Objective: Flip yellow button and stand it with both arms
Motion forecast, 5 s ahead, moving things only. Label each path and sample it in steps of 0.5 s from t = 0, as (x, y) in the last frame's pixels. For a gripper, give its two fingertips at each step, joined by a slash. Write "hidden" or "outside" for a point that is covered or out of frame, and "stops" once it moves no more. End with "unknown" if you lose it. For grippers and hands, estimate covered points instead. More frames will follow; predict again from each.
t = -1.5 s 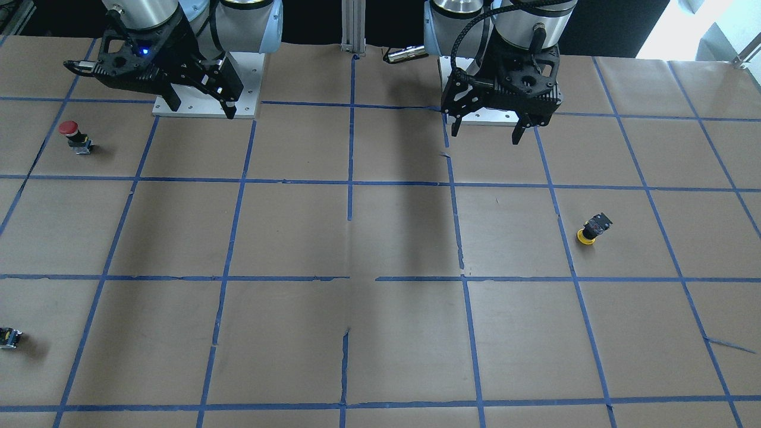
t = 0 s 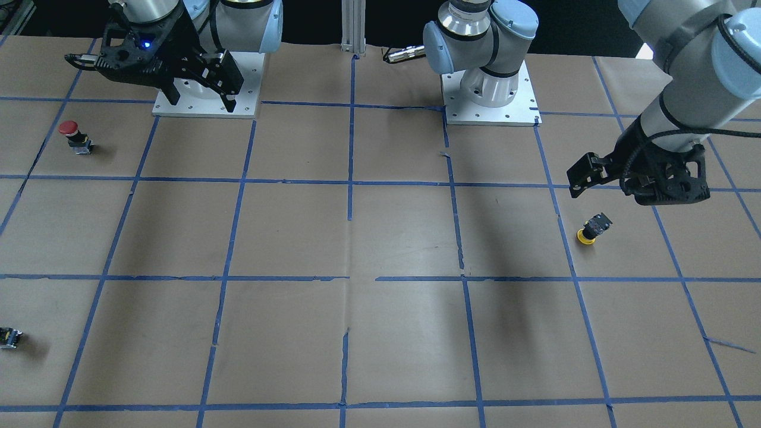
yellow push button: (593, 228) (593, 228) (593, 228) (592, 229) (591, 231) (577, 230) (530, 224) (460, 200) (375, 166) (290, 132) (242, 110)
robot's left gripper: (621, 190)/(572, 192) (634, 215)/(592, 222) (628, 216)/(590, 224) (617, 215)/(582, 224) (606, 221)/(581, 227) (599, 225)/(586, 228) (555, 221)/(545, 224) (477, 192)/(472, 196) (399, 158)/(396, 163) (304, 127)/(301, 131) (252, 104)/(252, 109)
robot's right gripper: (231, 109)/(180, 102) (225, 108)/(173, 100) (224, 112)/(172, 104) (222, 124)/(170, 117) (227, 125)/(175, 118) (233, 123)/(182, 118) (231, 123)/(180, 117) (222, 122)/(169, 116) (228, 126)/(176, 121) (229, 119)/(191, 117) (217, 117)/(183, 113)

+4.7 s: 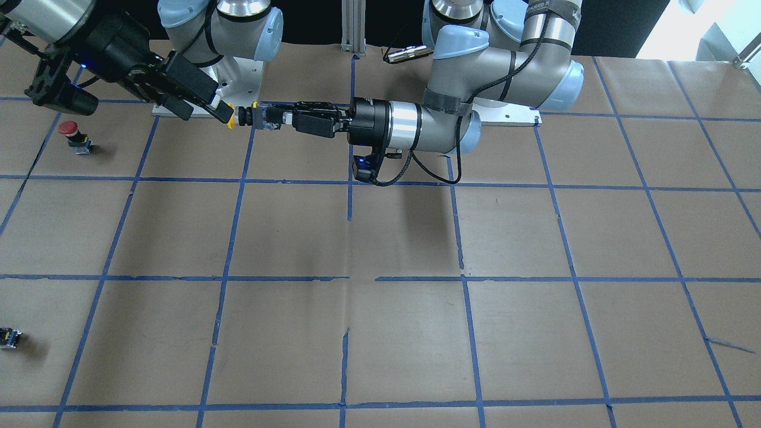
yellow push button: (252, 117) (235, 104) (217, 92) (200, 79) stops
robot's left gripper: (271, 112)/(270, 117) (247, 102)/(247, 106) (235, 89)/(236, 93) (220, 73)/(221, 76) stops
robot's right gripper: (229, 117)/(193, 115) (201, 115)/(170, 111) (206, 103)/(178, 100) (199, 98)/(174, 92) (197, 88)/(174, 79) (198, 80)/(176, 72) (191, 77)/(175, 69) (194, 76)/(181, 68) stops

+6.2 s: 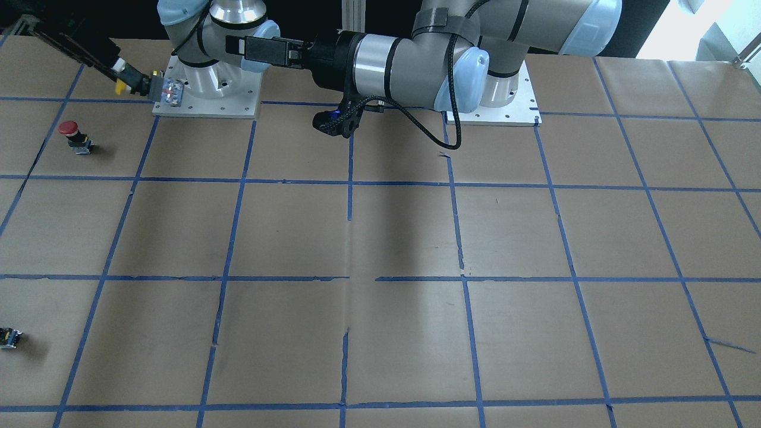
yellow push button: (149, 87) (74, 119) (39, 142) (32, 158) (26, 174) (21, 191) (23, 204) (35, 214) (40, 216) (44, 216) (48, 216)
robot's left gripper: (264, 49)/(227, 45) (334, 91)/(288, 90) (425, 137)/(374, 135) (461, 149)/(406, 143) (511, 146)/(456, 139) (533, 141)/(477, 139) stops
robot's right gripper: (142, 82)/(130, 80) (58, 110)/(39, 113) (39, 141)/(15, 148) (24, 156)/(0, 167) (25, 162)/(3, 175) (16, 181)/outside (22, 196)/(6, 211) (35, 205)/(22, 220) (42, 208)/(29, 222) (45, 209)/(32, 224) (42, 201)/(16, 229)

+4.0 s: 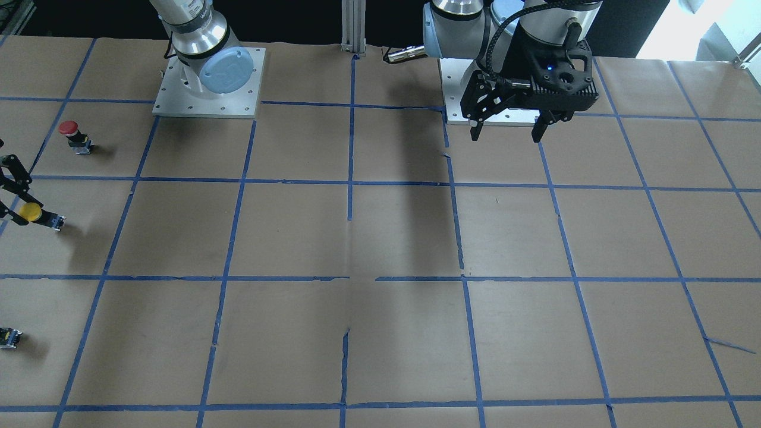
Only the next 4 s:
robot's right gripper: (42, 208)/(30, 223) (45, 209)/(32, 224) (42, 201)/(15, 229) (29, 187)/outside (53, 161)/(1, 188) (93, 139)/(37, 159) (166, 130)/(109, 140) (205, 117)/(149, 114) (192, 99)/(134, 92)

